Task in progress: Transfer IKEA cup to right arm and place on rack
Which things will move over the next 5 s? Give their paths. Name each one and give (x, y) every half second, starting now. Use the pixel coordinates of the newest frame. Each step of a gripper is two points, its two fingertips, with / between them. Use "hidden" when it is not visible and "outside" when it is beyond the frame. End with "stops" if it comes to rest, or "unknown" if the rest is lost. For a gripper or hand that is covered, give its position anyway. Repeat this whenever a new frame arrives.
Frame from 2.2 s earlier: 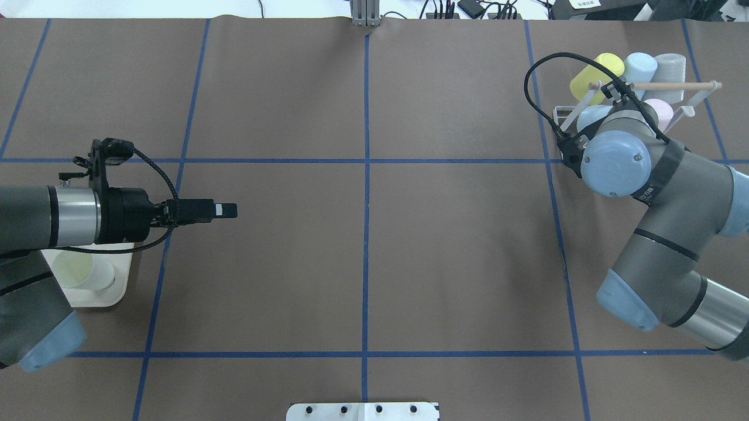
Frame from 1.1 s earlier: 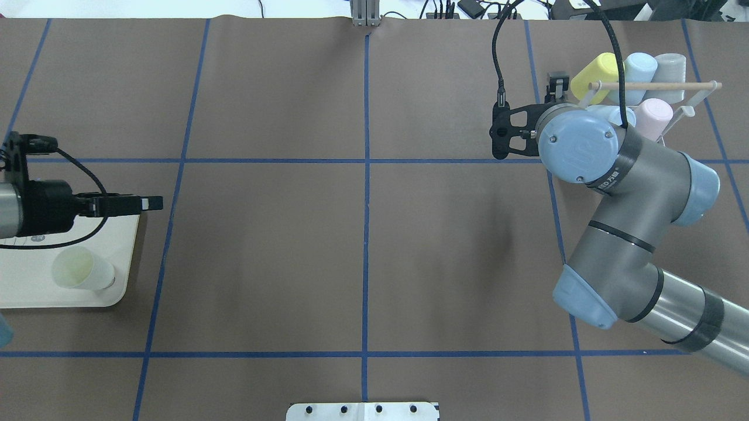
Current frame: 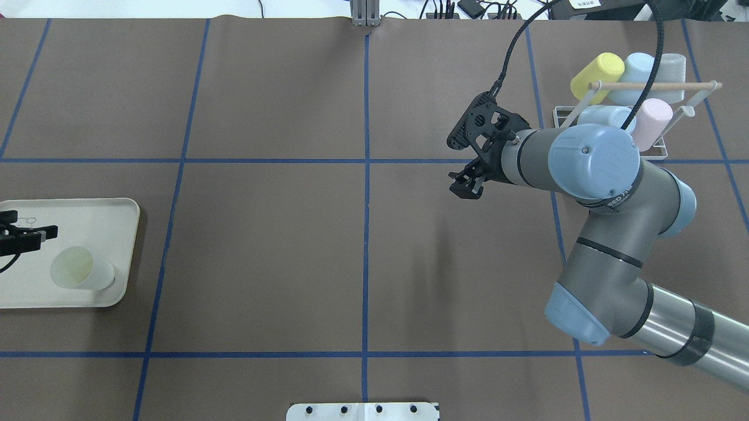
white cup: (83, 269) (84, 267) (86, 265) (87, 262) (101, 244) (120, 220) (197, 189) (260, 179) (300, 192) (330, 202) (340, 218)
robot's left gripper: (17, 216)/(55, 231) (42, 239)/(75, 254) (62, 246)/(72, 251) (66, 248)/(70, 250) (67, 242)/(68, 243) (92, 213)/(93, 213) (164, 174)/(164, 174) (236, 179)/(237, 179) (270, 190)/(270, 190) (303, 198)/(303, 198) (313, 217)/(313, 217)
robot's right gripper: (454, 176)/(480, 137) (448, 177)/(477, 138) (448, 177)/(476, 139) (447, 177)/(475, 139) (446, 181)/(474, 143) (439, 188)/(465, 149) (414, 211)/(435, 172) (393, 234)/(411, 193) (373, 250)/(390, 205) (357, 258)/(373, 210) (352, 260)/(368, 210)

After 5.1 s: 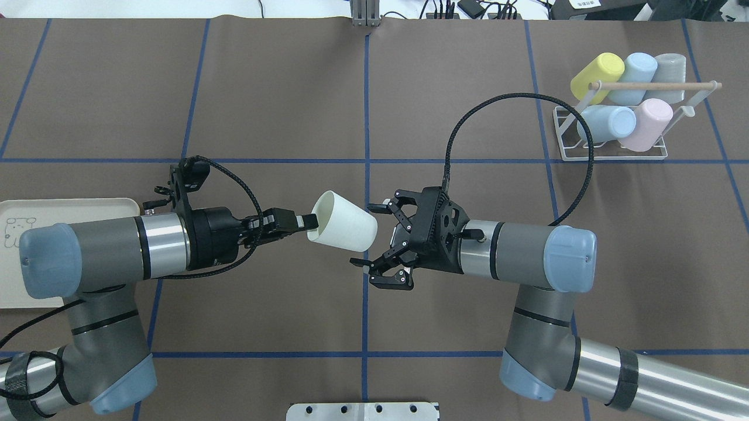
white cup: (343, 222) (346, 230) (346, 229) (346, 228) (352, 224) (386, 196) (436, 160) (507, 118) (594, 76) (684, 62) (723, 67)
robot's left gripper: (314, 220)/(314, 220) (319, 230)/(319, 229) (319, 230)/(319, 230) (320, 230)/(323, 229) (297, 229)/(320, 216) (242, 221)/(267, 213) (188, 215)/(216, 215) (108, 200)/(144, 211) (90, 196)/(127, 210) stops
robot's right gripper: (352, 260)/(368, 210) (349, 260)/(365, 211) (348, 258)/(362, 214) (346, 254)/(358, 218) (349, 253)/(361, 217) (386, 219)/(399, 188) (445, 183)/(456, 152) (509, 141)/(518, 106) (619, 97)/(615, 56) (736, 67)/(716, 29) outside

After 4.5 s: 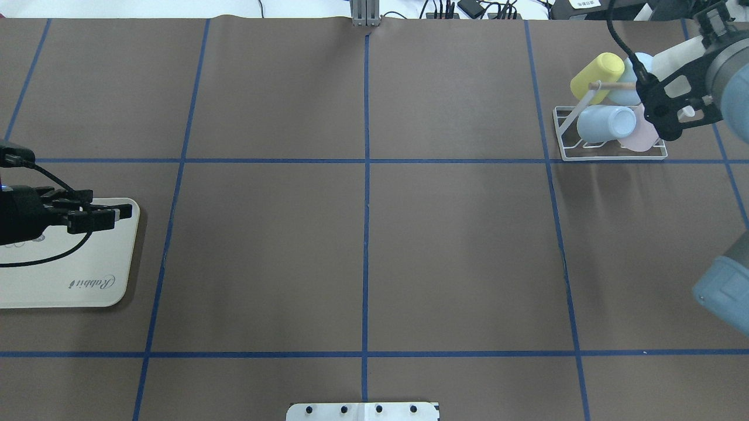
white cup: (679, 62) (723, 65) (721, 85) (717, 102) (711, 106) (704, 107) (703, 111) (699, 113) (699, 111) (692, 114) (681, 120)
robot's right gripper: (727, 69)/(709, 30) outside outside/(745, 57) outside/(744, 76) (745, 108)/(725, 80) (740, 108)/(718, 81) (735, 110)/(709, 86) (727, 114)/(700, 92) (726, 113)/(699, 92) (727, 110)/(698, 88) (725, 112)/(688, 83)

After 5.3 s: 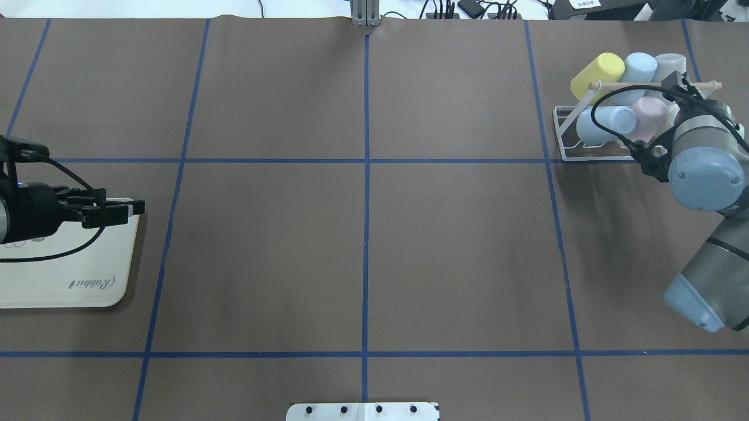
robot's left gripper: (106, 194)/(142, 206) (106, 194)/(142, 206) (104, 196)/(140, 207) (98, 198)/(134, 209) (69, 191)/(110, 199) outside/(35, 165) outside outside outside outside outside
robot's right gripper: (720, 109)/(683, 79) (724, 90)/(696, 52) (730, 102)/(747, 52) outside outside outside outside outside outside outside outside

